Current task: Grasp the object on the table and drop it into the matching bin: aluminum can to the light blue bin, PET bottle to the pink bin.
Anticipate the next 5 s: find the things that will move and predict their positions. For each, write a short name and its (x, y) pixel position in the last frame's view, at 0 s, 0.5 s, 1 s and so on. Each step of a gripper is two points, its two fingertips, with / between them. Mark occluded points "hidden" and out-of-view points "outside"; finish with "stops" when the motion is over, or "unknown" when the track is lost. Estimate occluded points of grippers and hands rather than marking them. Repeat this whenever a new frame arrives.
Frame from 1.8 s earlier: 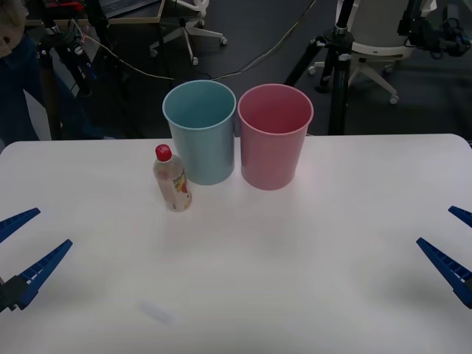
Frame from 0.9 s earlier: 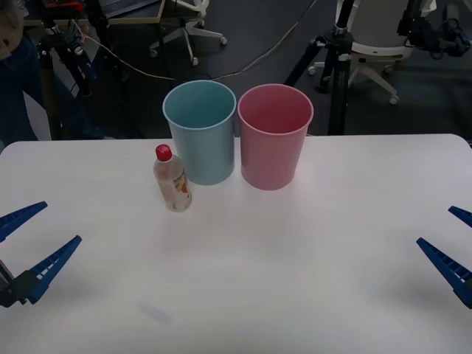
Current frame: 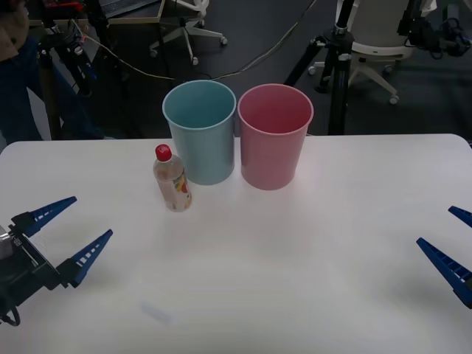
plastic bottle with red cap: (173, 180) (173, 180) (173, 180) (173, 180) (173, 180) (174, 179) (175, 179) (177, 179) (159, 192) (132, 201) (136, 182)
robot's left gripper: (108, 230)/(75, 201) (122, 209)/(90, 183) (147, 196)/(117, 173) (171, 195)/(142, 172) (187, 190)/(157, 168) (199, 183)/(169, 163) (193, 176)/(176, 165) (188, 172)/(182, 168) (171, 186)/(164, 181) (146, 195)/(139, 189) (140, 180)/(133, 174)

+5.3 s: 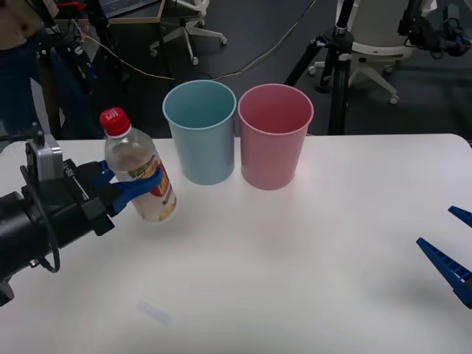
plastic bottle with red cap: (139, 167) (170, 123) (200, 72) (235, 43) (265, 41) (281, 50) (284, 54) (277, 107) (273, 150) (272, 158) (272, 158)
robot's left gripper: (159, 163)/(152, 156) (192, 122)/(185, 114) (221, 69)/(214, 63) (255, 35)/(247, 30) (283, 36)/(275, 32) (300, 47)/(291, 43) (299, 46)/(290, 43) (310, 44)/(280, 34) (318, 44)/(274, 31) (319, 42)/(276, 31) (302, 45)/(262, 31)

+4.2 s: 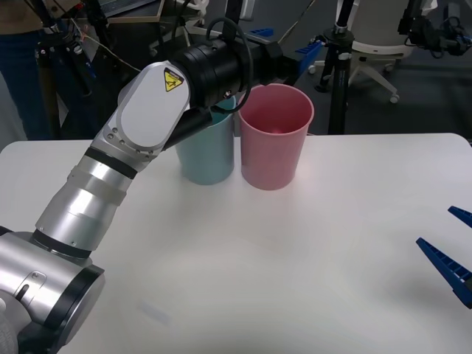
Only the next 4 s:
robot's left gripper: (319, 43)/(275, 31) (317, 40)/(274, 29) (286, 46)/(249, 30) (233, 63)/(204, 40) (185, 94)/(159, 64) (137, 131)/(110, 99) (113, 166)/(81, 135) (99, 211)/(64, 177) (88, 265)/(56, 225)

